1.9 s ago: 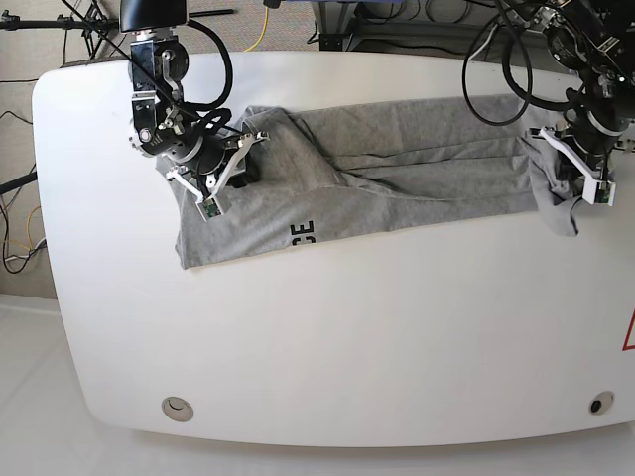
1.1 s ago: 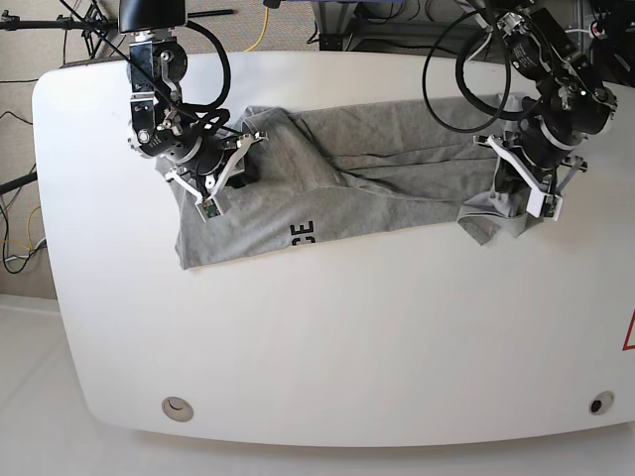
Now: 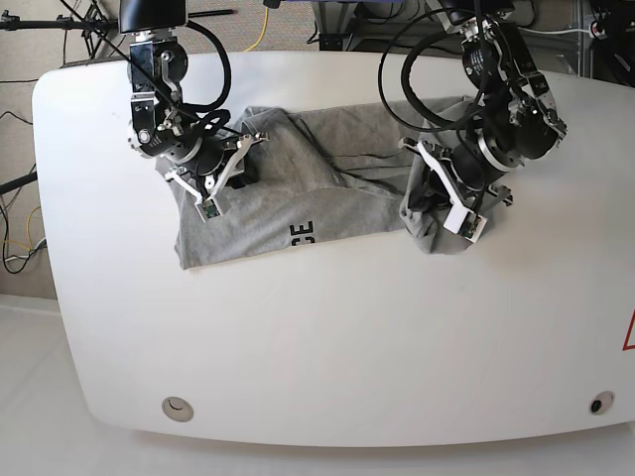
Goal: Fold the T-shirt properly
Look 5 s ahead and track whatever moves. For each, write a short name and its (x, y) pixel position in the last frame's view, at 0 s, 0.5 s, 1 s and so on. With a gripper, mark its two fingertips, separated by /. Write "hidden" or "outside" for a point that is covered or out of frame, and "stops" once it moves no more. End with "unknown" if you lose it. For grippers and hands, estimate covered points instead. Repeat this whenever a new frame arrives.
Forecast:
grey T-shirt: (331, 177) (331, 177) (324, 177) (316, 178) stops
robot's left gripper: (417, 211)/(415, 210) (412, 211)/(409, 209) (398, 206)/(396, 205) (357, 202)/(351, 198) (359, 212)/(337, 195) (371, 226)/(340, 202) (412, 202)/(383, 179) (437, 205)/(412, 186) (397, 189)/(394, 187) (405, 180)/(404, 179) (415, 179)/(414, 179)

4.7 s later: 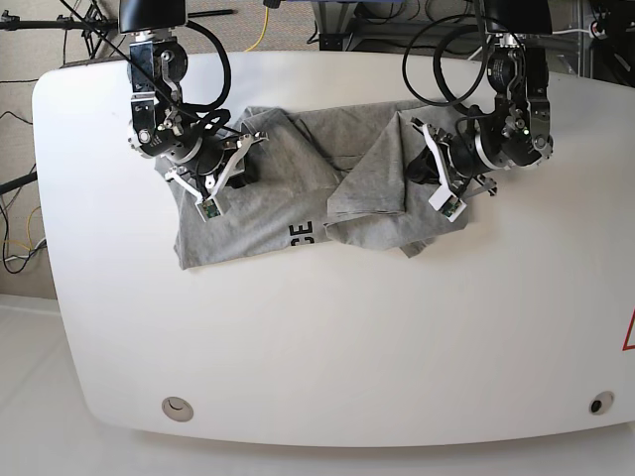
robot's left gripper: (409, 179)/(408, 179) (414, 183)/(413, 182) (408, 174)/(388, 156) (410, 162)/(410, 162) (405, 160)/(404, 160) (379, 148)/(378, 147) (394, 144)/(393, 144) (398, 152)/(397, 151) (392, 145)/(391, 144) (390, 147)/(390, 146) (388, 152)/(388, 151)

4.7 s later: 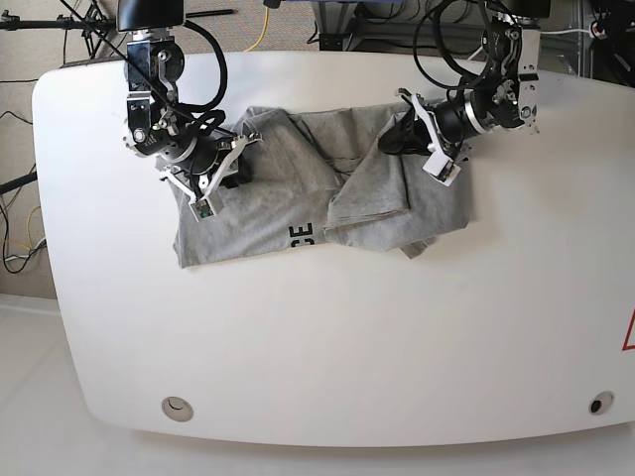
grey T-shirt: (316, 179) (319, 184) (328, 180) (331, 178) (331, 182) stops
robot's left gripper: (390, 147)/(390, 147) (395, 155)/(394, 155) (410, 142)/(410, 142) (412, 142)/(411, 141) (414, 154)/(414, 153) (412, 163)/(412, 162) (412, 185)/(412, 184) (456, 221)/(455, 220) (449, 239)/(449, 239) (420, 237)/(419, 237) (417, 234)/(405, 225)
robot's right gripper: (247, 180)/(238, 183) (237, 188)/(227, 191) (241, 189)/(231, 192) (257, 180)/(248, 183) (190, 202)/(169, 204) (165, 198)/(133, 194) (179, 194)/(147, 190) stops

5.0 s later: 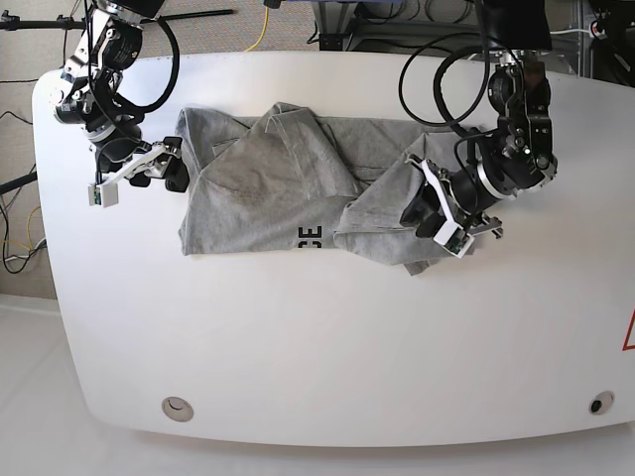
robot's left gripper: (417, 234)/(405, 225) (432, 229)/(420, 223) (430, 225)/(418, 219) (425, 224)/(414, 219) (395, 213)/(394, 212) (397, 219)/(395, 219) (363, 218)/(362, 217) (321, 187)/(320, 185) (320, 178)/(319, 177) (335, 194)/(322, 180) (333, 210)/(317, 192)

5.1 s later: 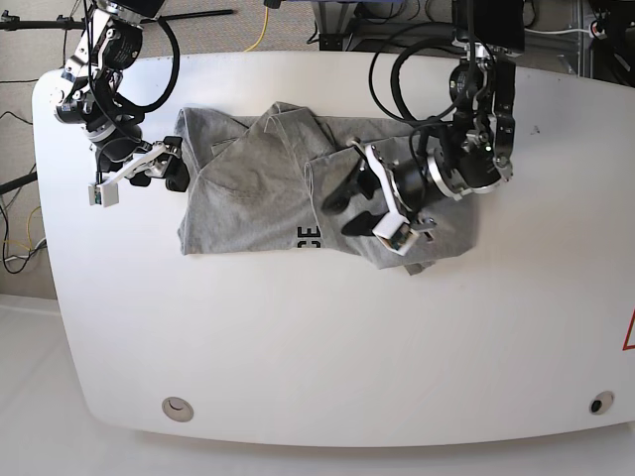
grey T-shirt: (328, 186) (328, 186) (328, 186) (329, 186) (329, 186) (330, 186) (331, 186) (315, 191) (312, 191) stops
robot's left gripper: (340, 224)/(324, 206) (405, 221)/(388, 204) (418, 204)/(401, 189) (417, 205)/(400, 189) (418, 205)/(401, 190) (418, 205)/(400, 189) (418, 205)/(401, 189) (420, 205)/(403, 190) (431, 202)/(414, 187) (415, 177)/(415, 176) (407, 179)/(407, 179)
robot's right gripper: (182, 191)/(150, 186) (184, 187)/(154, 181) (190, 197)/(166, 187) (192, 201)/(167, 191) (229, 202)/(204, 194) (238, 200)/(214, 195) (243, 189)/(241, 189) (220, 198)/(218, 198) stops

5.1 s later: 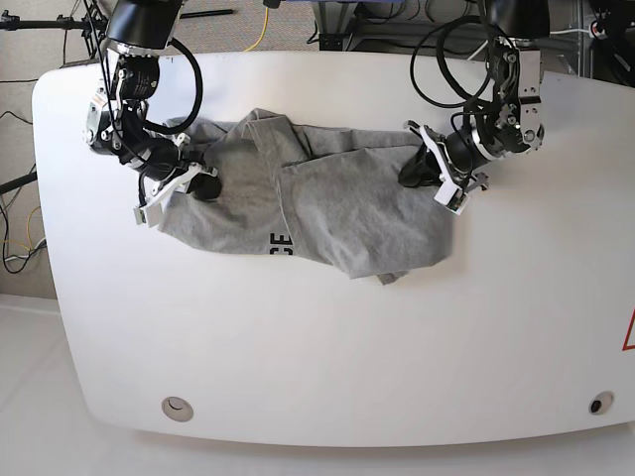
grey T-shirt: (307, 195) (309, 207) (337, 206) (362, 207) (381, 202) (384, 200) (385, 199) stops
robot's left gripper: (406, 179)/(406, 179) (398, 178)/(398, 178) (389, 175)/(389, 175) (388, 174)/(388, 174) (384, 172)/(384, 172) (380, 170)/(380, 170) (381, 170)/(381, 170) (404, 180)/(404, 180) (407, 194)/(407, 193) (457, 214)/(456, 214) (515, 213)/(514, 213)
robot's right gripper: (216, 197)/(214, 197) (207, 232)/(203, 232) (266, 228)/(263, 229) (328, 240)/(324, 241) (391, 228)/(388, 230) (408, 207)/(405, 209) (413, 202)/(392, 213) (420, 198)/(388, 215) (421, 198)/(389, 215) (421, 198)/(389, 215) (441, 182)/(411, 205)

